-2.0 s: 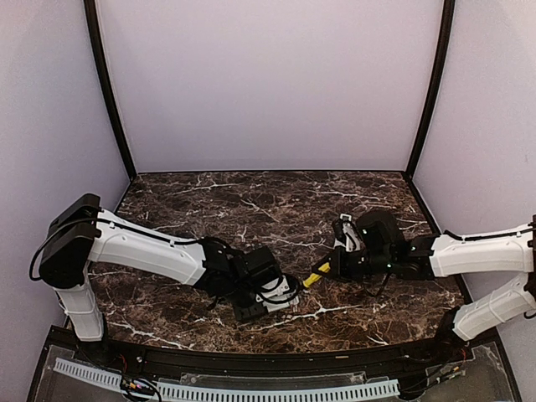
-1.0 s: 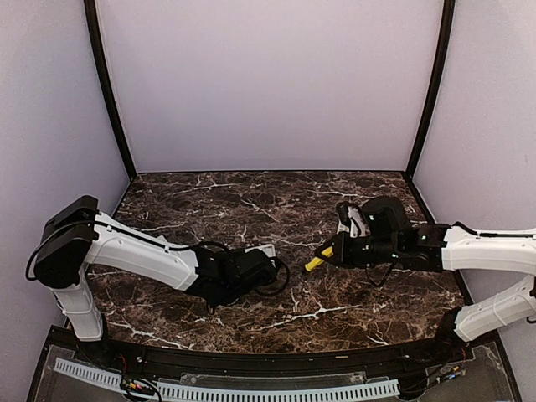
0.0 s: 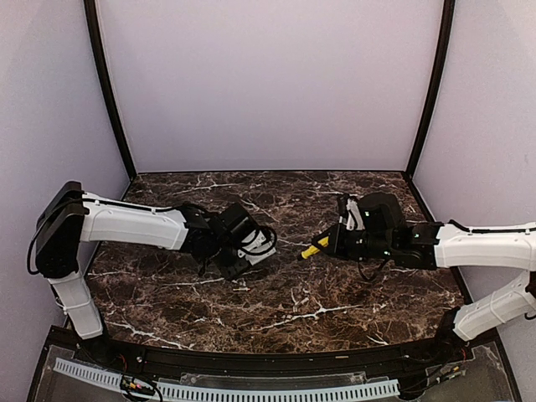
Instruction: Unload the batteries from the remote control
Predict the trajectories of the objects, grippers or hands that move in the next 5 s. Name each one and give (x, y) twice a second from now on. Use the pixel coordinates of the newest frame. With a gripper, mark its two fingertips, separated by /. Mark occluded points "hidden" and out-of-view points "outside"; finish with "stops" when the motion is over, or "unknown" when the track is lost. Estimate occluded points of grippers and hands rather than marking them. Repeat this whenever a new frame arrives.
yellow-handled screwdriver: (307, 253) (312, 253) (314, 255) (305, 267) (294, 270) (292, 274) (290, 278) stops
robot's left gripper: (233, 254)/(244, 271) (233, 265)/(246, 275) (231, 266)/(246, 277) (225, 249)/(245, 262) (171, 196)/(194, 198) (164, 187)/(187, 189) (163, 186)/(187, 189) (132, 171)/(157, 164) stops
robot's right gripper: (313, 241)/(317, 242) (318, 241)/(321, 242) (320, 242)/(324, 244) (311, 253)/(314, 255) (300, 258)/(304, 260) (297, 258)/(310, 264) (300, 251)/(323, 258) (324, 224)/(351, 228) (330, 237)/(352, 239) (333, 240)/(348, 242) (338, 240)/(348, 242)

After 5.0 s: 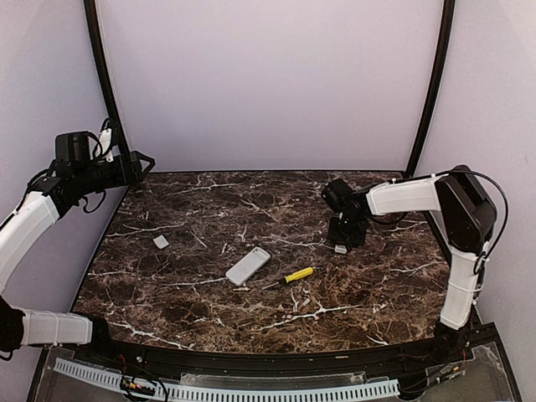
long white remote control: (343, 237) (337, 175) (294, 182) (273, 218) (267, 236) (266, 245) (268, 250) (268, 263) (257, 245) (252, 228) (251, 230)
white rectangular battery cover: hidden hidden hidden (291, 243) (292, 253) (292, 261) (295, 263) (296, 273) (282, 248) (276, 228) (276, 231)
robot's left gripper: (130, 168)/(154, 162) (165, 162)/(177, 163) (226, 165)/(225, 191) (244, 190)/(243, 224) (243, 205)/(242, 233) (246, 221)/(241, 242) (245, 228)/(239, 245) (242, 244)/(238, 252) (236, 247)/(236, 249) (229, 223)/(228, 223) (229, 225)/(227, 225)
robot's right gripper: (337, 240)/(348, 242) (332, 185)/(341, 188) (303, 197)/(305, 201) (287, 231)/(287, 237) (286, 250)/(285, 256) (286, 258)/(285, 265) (289, 259)/(287, 267) (293, 251)/(289, 264) (300, 204)/(305, 214) (279, 225)/(292, 230) (267, 234)/(278, 236)

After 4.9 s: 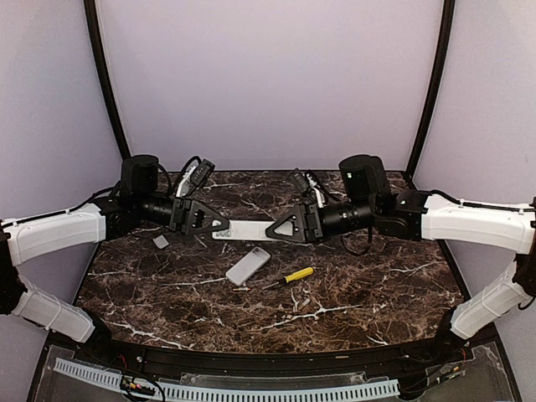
long white remote control: (251, 230) (250, 231) (248, 232) (247, 231) (247, 231) (244, 228) (236, 222) (200, 205) (171, 190) (147, 176) (144, 175)
white rectangular battery cover: (276, 231) (274, 232) (275, 234) (280, 234) (285, 235) (288, 240) (288, 241) (268, 233) (241, 235) (208, 246) (191, 250)
robot's left gripper: (229, 224)/(227, 225) (228, 225)/(226, 226) (225, 225)/(223, 226) (225, 225)/(223, 226) (224, 225)/(223, 226) (220, 222)/(219, 224) (217, 218)/(217, 219) (199, 222)/(202, 222) (140, 181)/(145, 180) (129, 178)/(134, 178) (128, 178)/(133, 179)
robot's right gripper: (267, 234)/(279, 236) (270, 233)/(275, 233) (271, 234)/(274, 234) (276, 234)/(280, 235) (281, 235)/(284, 236) (290, 237)/(291, 238) (292, 235)/(292, 235) (289, 222)/(290, 222) (224, 234)/(224, 234) (205, 245)/(205, 245) (185, 234)/(187, 234)

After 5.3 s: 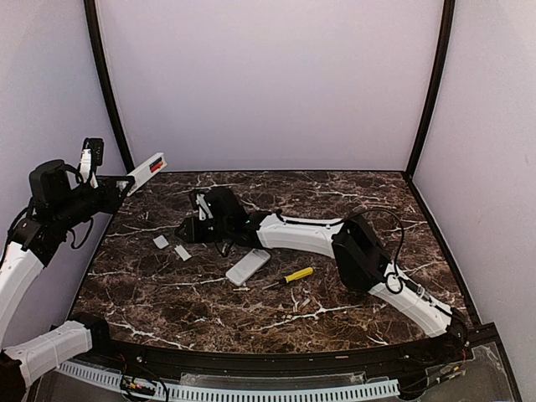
long white remote control: (143, 175) (147, 178) (188, 195) (214, 216) (214, 218) (228, 255) (238, 301) (241, 304) (239, 307) stops
robot's left gripper: (128, 179)/(133, 179) (130, 180)/(135, 180) (167, 192)/(169, 194) (193, 214)/(194, 215) (193, 215)/(194, 216) (217, 248)/(218, 249) (220, 293)/(223, 292) (225, 297)/(228, 296) (215, 304)/(225, 301) (202, 303)/(222, 300) (187, 283)/(212, 282)
robot's right gripper: (176, 234)/(186, 234) (186, 242)/(205, 238) (253, 202)/(270, 201) (297, 244)/(318, 240) (294, 261)/(313, 254) (292, 257)/(310, 250) (291, 258)/(309, 250) (294, 260)/(311, 252) (291, 253)/(307, 245) (287, 247)/(303, 240) (287, 243)/(304, 236)

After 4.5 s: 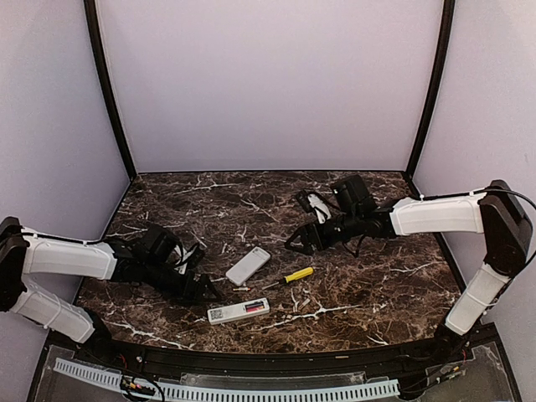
yellow-handled screwdriver: (289, 279) (289, 279) (289, 279) (289, 279) (289, 279) (289, 279) (288, 279) (284, 278) (279, 268) (272, 243) (271, 217)
robot's left gripper: (200, 302)/(220, 299) (185, 270)/(210, 269) (153, 201)/(179, 199) (135, 184)/(161, 184) (134, 186)/(161, 186) (135, 185)/(161, 185) (136, 185)/(161, 185) (134, 183)/(160, 184) (136, 185)/(162, 186) (165, 206)/(186, 203) (191, 212)/(208, 205)
robot's right gripper: (286, 246)/(302, 239) (289, 238)/(306, 232) (309, 225)/(332, 230) (308, 247)/(332, 256) (300, 258)/(323, 269) (292, 266)/(314, 276) (287, 265)/(308, 272) (285, 263)/(292, 265) (280, 256)/(284, 258) (272, 227)/(275, 229) (273, 184)/(276, 187)

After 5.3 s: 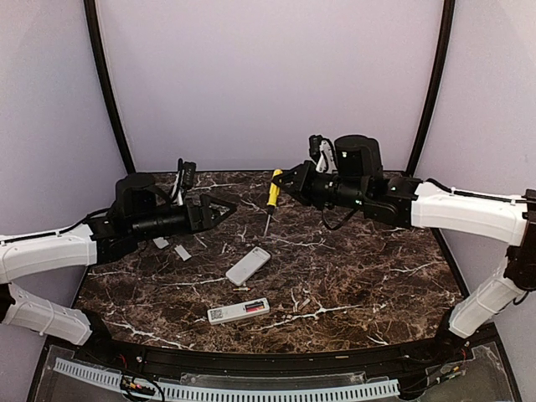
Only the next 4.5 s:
yellow-handled screwdriver: (272, 201) (267, 200) (265, 199) (263, 200) (258, 200) (233, 199) (223, 202) (219, 210) (230, 228) (229, 228)
robot's left gripper: (220, 214)/(235, 208) (264, 218)/(273, 214) (274, 225)/(281, 224) (280, 224)/(280, 224) (275, 225)/(276, 225) (244, 223)/(245, 223) (218, 225)/(219, 225) (222, 242)/(222, 242) (229, 264)/(229, 264) (229, 265)/(229, 265)
robot's right gripper: (274, 180)/(278, 183) (269, 179)/(272, 182) (267, 180)/(270, 182) (267, 180)/(271, 183) (258, 174)/(278, 188) (268, 166)/(291, 181) (285, 158)/(305, 167) (279, 180)/(290, 184) (252, 204)/(259, 204) (239, 214)/(242, 214)

